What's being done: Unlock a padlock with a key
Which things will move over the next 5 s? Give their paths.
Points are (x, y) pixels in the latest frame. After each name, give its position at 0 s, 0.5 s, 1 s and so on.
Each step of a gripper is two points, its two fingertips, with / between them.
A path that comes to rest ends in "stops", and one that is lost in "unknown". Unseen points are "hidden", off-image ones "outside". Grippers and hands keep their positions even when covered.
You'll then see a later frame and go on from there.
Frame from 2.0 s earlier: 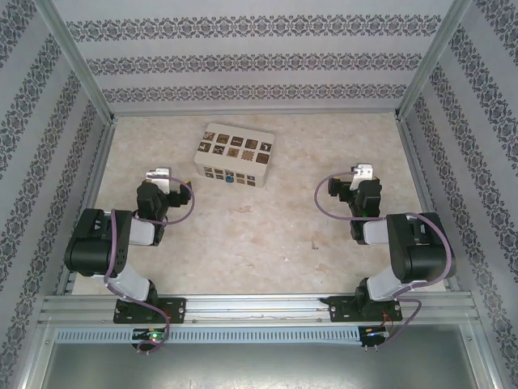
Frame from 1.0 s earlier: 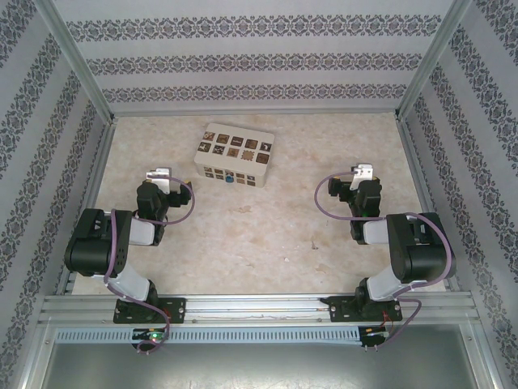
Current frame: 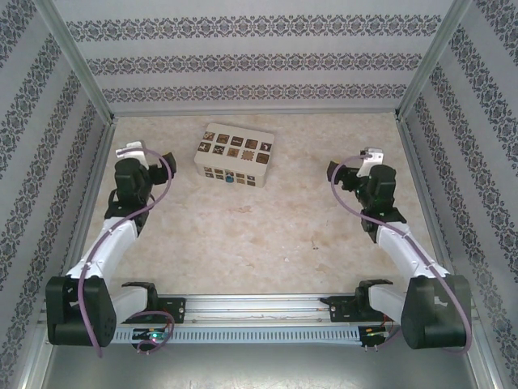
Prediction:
beige box with picture tiles: (235, 155) (235, 155) (235, 155) (236, 155) (242, 166) (245, 184) (251, 194) stops
small blue padlock: (229, 178) (229, 178) (229, 178) (231, 179) (234, 190) (238, 208) (244, 219) stops
robot's left gripper: (138, 159)/(166, 152) (174, 158)/(194, 148) (189, 151)/(206, 140) (203, 148)/(213, 139) (209, 156)/(220, 149) (214, 178)/(226, 172) (212, 185)/(227, 178) (191, 174)/(210, 168) (186, 178)/(206, 171) stops
robot's right gripper: (335, 160)/(363, 163) (283, 161)/(302, 170) (261, 151)/(278, 162) (254, 153)/(269, 162) (258, 168)/(274, 176) (264, 192)/(281, 198) (271, 195)/(294, 198) (304, 222)/(316, 223) (308, 240)/(318, 240) (309, 246)/(317, 246) (312, 246)/(316, 247)

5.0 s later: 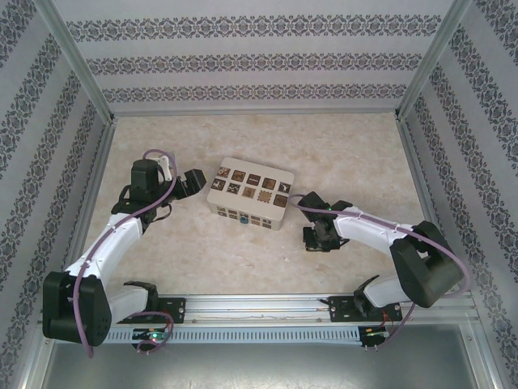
robot's left gripper: (184, 181)/(204, 174) (183, 180)/(202, 173) (193, 182)/(204, 169) (223, 181)/(226, 164) (250, 183)/(248, 163) (260, 184)/(256, 165) (258, 177)/(255, 166) (257, 175)/(255, 167) (256, 173)/(255, 169) (256, 176)/(252, 166) (256, 175)/(251, 163)
robot's right gripper: (312, 246)/(316, 247) (314, 245)/(315, 245) (303, 225)/(303, 225) (285, 197)/(285, 197) (267, 183)/(267, 183) (253, 177)/(253, 177) (254, 176)/(254, 176) (256, 176)/(256, 176) (257, 176)/(257, 176) (258, 173)/(258, 173) (252, 163)/(252, 163)

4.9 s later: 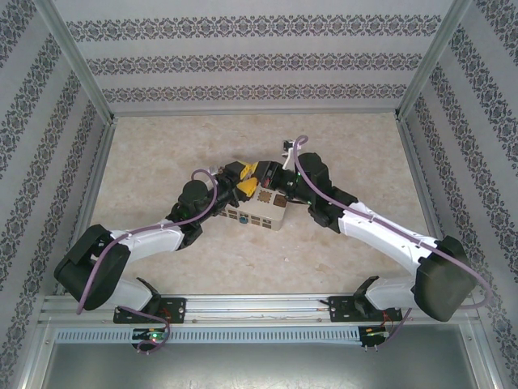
small metal key: (251, 173) hidden hidden hidden hidden (249, 181) (247, 171) (246, 165) stops
robot's left gripper: (257, 177)/(252, 164) (253, 171)/(249, 162) (253, 169)/(250, 165) (252, 169)/(251, 166) (252, 173)/(250, 170) (250, 172)/(250, 172) (236, 152)/(236, 152) (246, 151)/(246, 151) (245, 150)/(245, 150) stops
robot's right gripper: (253, 165)/(253, 165) (249, 163)/(249, 163) (250, 167)/(250, 167) (251, 168)/(251, 168) (253, 170)/(253, 170) (254, 171)/(254, 171) (272, 163)/(277, 165) (255, 161)/(259, 160) (245, 159)/(248, 158) stops

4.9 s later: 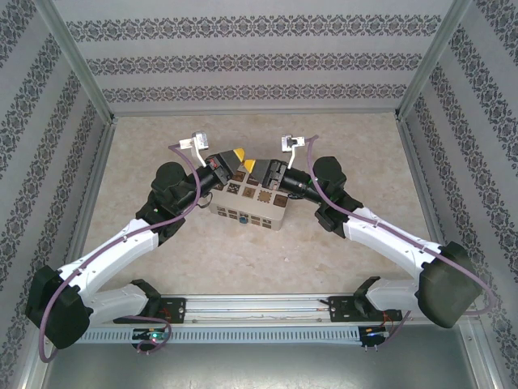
beige box with picture tiles: (251, 194) (251, 194) (251, 194) (251, 194) (251, 194) (250, 191) (251, 185) stops
small blue padlock: (244, 219) (244, 219) (244, 219) (244, 219) (244, 219) (244, 216) (244, 211) stops
small metal key: (243, 165) (241, 165) (241, 165) (247, 188) (254, 200) (258, 194) (259, 190) stops
robot's left gripper: (242, 149)/(242, 149) (242, 149)/(242, 149) (240, 149)/(241, 149) (207, 163)/(215, 162) (209, 215)/(222, 210) (222, 212)/(232, 205) (226, 197)/(235, 189) (217, 207)/(229, 204) (228, 216)/(240, 216) (238, 209)/(248, 209) (242, 206)/(250, 207)
robot's right gripper: (245, 161)/(248, 161) (240, 160)/(243, 160) (242, 161)/(242, 161) (252, 183)/(252, 183) (257, 203)/(257, 203) (261, 196)/(261, 196) (262, 189)/(262, 189) stops

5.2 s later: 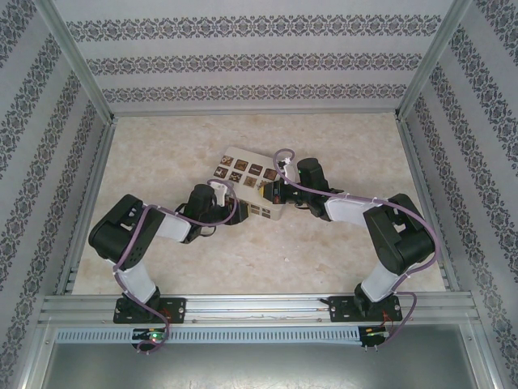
beige box with picture tiles: (252, 183) (252, 183) (255, 180) (258, 179) (260, 179) (262, 179) (262, 179) (262, 179) (261, 179) (259, 178) (257, 177)
small metal key: (258, 187) (258, 187) (259, 186) (261, 192) (264, 205) (267, 217) (266, 219) (264, 214) (261, 208) (259, 206) (258, 205)
robot's left gripper: (243, 207)/(251, 208) (246, 207)/(253, 207) (247, 203)/(254, 202) (251, 201)/(254, 200) stops
robot's right gripper: (261, 189)/(261, 189) (261, 189)/(261, 189) (262, 188)/(262, 188) (264, 186)/(264, 186) (271, 210)/(271, 210) (272, 230)/(272, 230) (267, 221)/(267, 221) (264, 216)/(264, 216) (263, 213)/(263, 213) (261, 210)/(261, 210) (260, 208)/(260, 208)

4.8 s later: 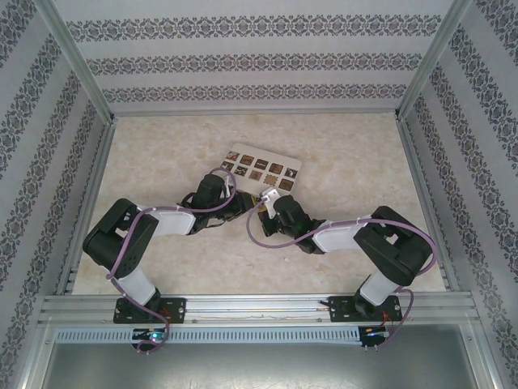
robot's left gripper: (254, 204)/(257, 202) (254, 201)/(257, 199) (253, 198)/(255, 196) (251, 200)/(255, 197) (245, 201)/(253, 193) (229, 206)/(235, 198) (234, 207)/(239, 199) (239, 207)/(242, 200) (247, 206)/(248, 200) (249, 200)/(249, 199) (247, 198)/(248, 198)
robot's right gripper: (260, 209)/(261, 209) (258, 204)/(258, 204) (256, 200)/(256, 200) (255, 204)/(255, 204) (256, 207)/(256, 207) (253, 209)/(253, 209) (250, 210)/(250, 210) (248, 208)/(248, 208) (248, 208)/(248, 208) (249, 206)/(249, 206) (256, 207)/(262, 208)

